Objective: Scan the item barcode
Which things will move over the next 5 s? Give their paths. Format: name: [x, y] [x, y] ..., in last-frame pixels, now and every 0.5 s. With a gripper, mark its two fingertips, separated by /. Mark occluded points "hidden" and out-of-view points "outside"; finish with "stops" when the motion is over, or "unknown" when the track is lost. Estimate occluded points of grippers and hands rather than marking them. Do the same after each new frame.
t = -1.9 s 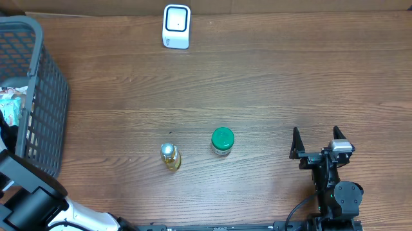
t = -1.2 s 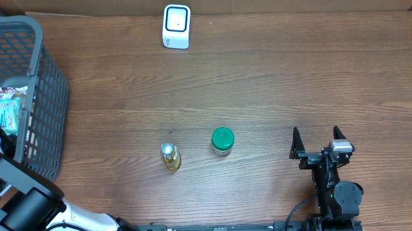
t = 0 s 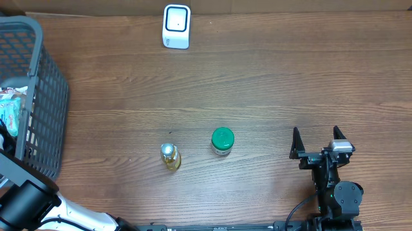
small teal tissue pack: hidden hidden hidden hidden [14, 46] [73, 78] [145, 117] [152, 137] stops
robot's left gripper: [33, 180]/[25, 161] [34, 181]/[32, 166] outside outside outside/[3, 57] [101, 78]/[114, 72] [139, 121]/[151, 120] [143, 138]/[160, 136] [131, 121]/[160, 119] [92, 7]/[140, 9] [6, 4]/[63, 3]

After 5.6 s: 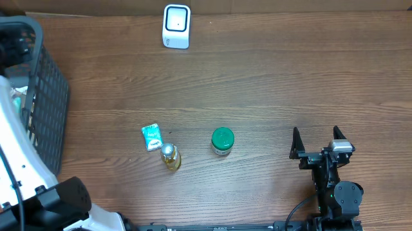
beige food pouch: [12, 123] [12, 123] [12, 123] [12, 123] [12, 123] [12, 123] [12, 123] [14, 121] [16, 119] [14, 108] [6, 85]
robot's left gripper: outside/[13, 48] outside/[12, 67] outside/[23, 77] outside/[17, 89] outside/[28, 109] outside/[26, 114] [2, 129]/[34, 119] [3, 131]/[35, 122] [14, 127]/[28, 124] [17, 118]/[31, 115] outside

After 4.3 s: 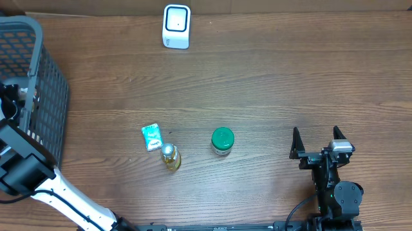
teal wet wipes packet: hidden hidden hidden hidden [143, 86] [157, 106] [171, 125] stops
beige food pouch: [18, 117] [9, 94] [4, 79] [12, 93] [21, 107] [24, 112] stops
robot's left gripper: [16, 125]/[31, 123] outside outside [66, 52]/[86, 51] [115, 86]/[132, 86] [157, 109]/[176, 113] [149, 82]/[182, 88] [54, 19]/[100, 14] outside outside [1, 127]/[27, 103]

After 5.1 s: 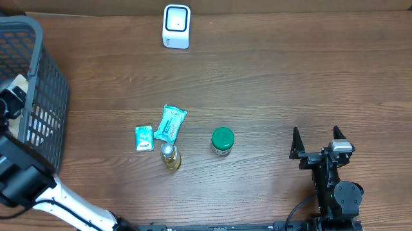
beige food pouch: [24, 112] [24, 112] [24, 109] [24, 109] [25, 109] [27, 109] [27, 109] [9, 90] [43, 78] [91, 70] [133, 84]
robot's left gripper: [10, 127]/[35, 105] [30, 130]/[43, 117] [4, 100]/[16, 89] outside [2, 113]/[26, 91] [36, 128]/[52, 115] [41, 123]/[45, 120] [8, 86]/[11, 83] [1, 39]/[5, 36] [92, 44]/[97, 44] [143, 103]/[148, 103]

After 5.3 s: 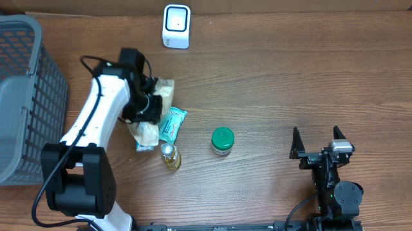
beige food pouch: [153, 113] [153, 124] stops
robot's left gripper: [154, 122]/[159, 122] [147, 125]/[159, 125] [117, 75]/[152, 73] [80, 77]/[118, 74] stops
robot's right gripper: [297, 129]/[333, 127] [297, 129]/[333, 127] [297, 129]/[333, 127] [297, 129]/[333, 127] [297, 129]/[333, 127] [297, 129]/[333, 127] [295, 130]/[330, 127] [279, 138]/[311, 128] [302, 157]/[340, 146] [307, 141]/[346, 135] [294, 112]/[313, 115]

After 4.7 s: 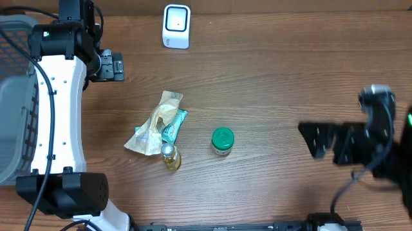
robot's right gripper: [302, 123]/[339, 121] [299, 114]/[302, 115] [284, 116]/[316, 124] [277, 120]/[311, 129] [255, 124]/[290, 130] [242, 130]/[274, 135] [239, 127]/[271, 133] [225, 130]/[258, 132] [217, 131]/[250, 134] [220, 128]/[253, 134] [219, 127]/[251, 133]

